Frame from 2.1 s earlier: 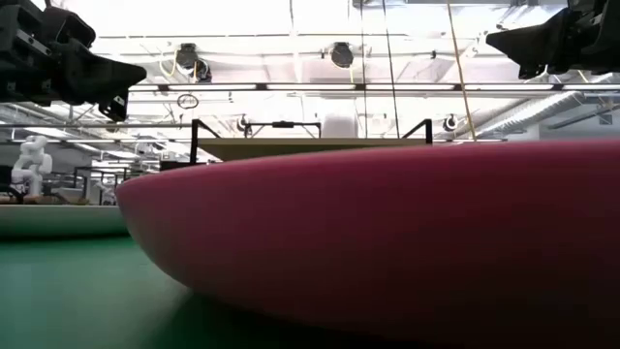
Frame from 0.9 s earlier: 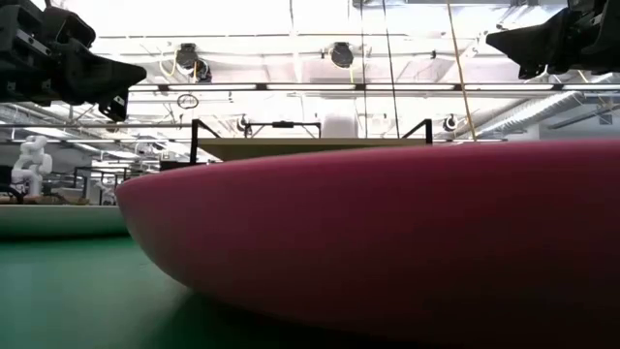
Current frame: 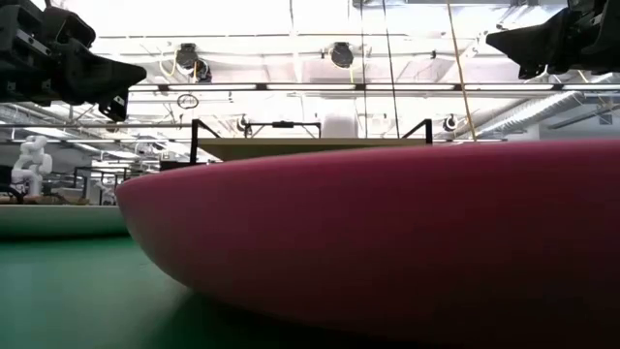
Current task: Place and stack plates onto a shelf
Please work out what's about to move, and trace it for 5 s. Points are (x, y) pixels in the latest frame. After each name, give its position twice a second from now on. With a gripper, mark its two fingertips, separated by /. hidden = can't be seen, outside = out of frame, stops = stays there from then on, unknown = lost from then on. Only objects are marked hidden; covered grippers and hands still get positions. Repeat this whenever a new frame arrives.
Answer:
robot's right gripper: (487, 42)/(487, 42) (486, 42)/(486, 42) (486, 42)/(486, 42) (487, 41)/(487, 41) (488, 27)/(488, 27) outside (452, 20)/(452, 20) outside (433, 48)/(433, 48) (493, 27)/(493, 27) (551, 158)/(551, 158)

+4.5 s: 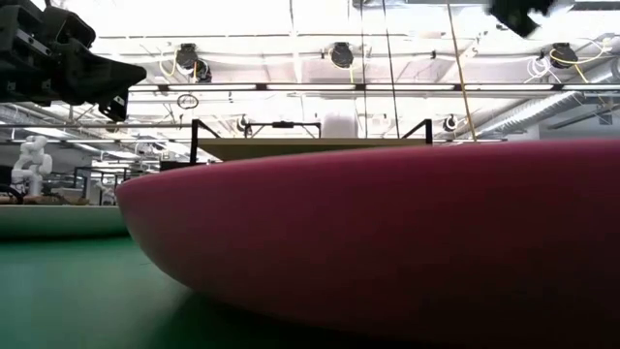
orange plate: hidden hidden hidden hidden hidden (413, 50) (390, 83) (362, 124) (362, 126) stops
robot's right gripper: (493, 27)/(493, 27) (551, 158)/(551, 158) (566, 190)/(557, 196) (570, 212)/(564, 215) (560, 200)/(559, 200) (444, 21)/(444, 21) (375, 65)/(375, 65) (356, 111)/(356, 111) (355, 114)/(355, 114) (353, 111)/(354, 112) (377, 19)/(376, 23)

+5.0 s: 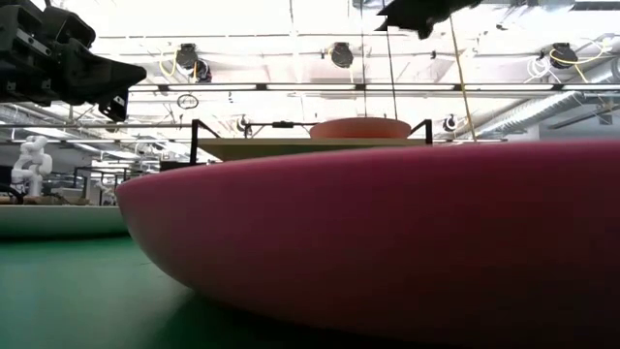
pale green plate: (54, 222) (54, 222) (54, 222) (54, 222) (54, 222) (54, 222) (54, 222) (54, 222) (60, 214) (67, 201) (74, 213)
robot's left gripper: (143, 72)/(142, 71) (143, 72)/(142, 71) (139, 21)/(138, 20) (164, 48)/(164, 48) (138, 66)/(137, 65) (64, 153)/(63, 153) (40, 196)/(39, 196) (45, 195)/(37, 195) (46, 226)/(38, 229) (44, 227)/(36, 230) (70, 180)/(63, 182)
robot's right gripper: (377, 19)/(376, 23) outside outside outside outside outside outside outside outside stops

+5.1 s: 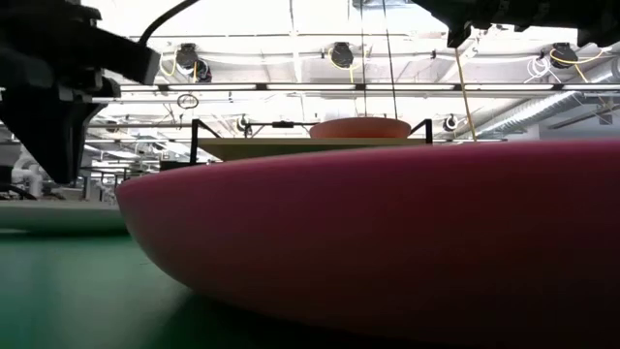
pale green plate: (76, 217) (76, 220) (79, 219) (79, 219) (79, 219) (81, 216) (80, 219) (111, 176) (186, 118) (295, 73) (353, 83)
robot's left gripper: (70, 183)/(63, 186) (67, 209)/(59, 212) (50, 218)/(42, 222) (54, 211)/(46, 215) (66, 193)/(58, 197) (66, 216)/(58, 220) (64, 216)/(56, 220) (53, 219)/(51, 220) (167, 97)/(166, 97) (295, 71)/(294, 72) (344, 83)/(344, 84)

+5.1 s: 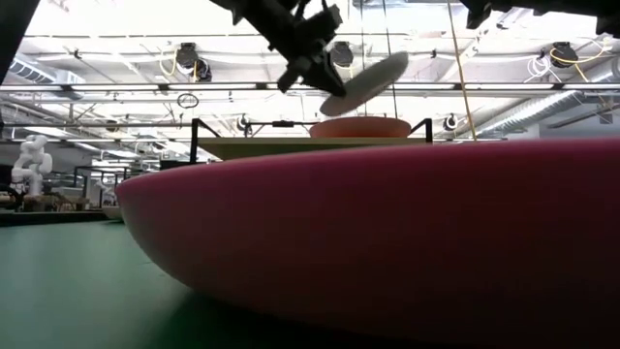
pale green plate: (364, 84) (357, 94) (360, 113) (359, 123) stops
robot's left gripper: (346, 94)/(345, 95) (342, 100)/(341, 101) (336, 101)/(334, 105) (324, 52)/(324, 55) outside outside (215, 20)/(212, 14) (224, 44)/(222, 40) stops
robot's right gripper: outside outside outside outside (438, 2)/(434, 8) (424, 74)/(420, 77) (477, 166)/(467, 164) (478, 212)/(459, 204) (460, 197)/(437, 185) (466, 233)/(442, 218) (446, 216)/(443, 215)

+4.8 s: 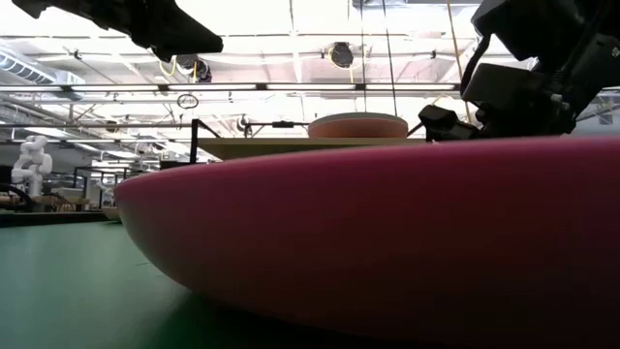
dark green plate: hidden hidden (370, 8) (359, 45) (348, 84) (350, 101) (356, 114) (358, 120) stops
robot's left gripper: (224, 46)/(223, 42) (224, 46)/(223, 42) (228, 34)/(227, 30) (230, 28)/(229, 23) (229, 29)/(229, 25) (229, 30)/(229, 25) (229, 30)/(229, 25) (229, 30)/(229, 25) (204, 98)/(206, 96) (144, 172)/(148, 173) (134, 210)/(136, 213)
robot's right gripper: (454, 222)/(436, 210) (428, 177)/(428, 177) (383, 19)/(383, 19) (362, 47)/(362, 47) (349, 83)/(349, 83) (353, 102)/(353, 102) (360, 112)/(360, 110) (369, 73)/(370, 71) (394, 23)/(394, 27) (393, 12)/(393, 17) (394, 12)/(393, 17)

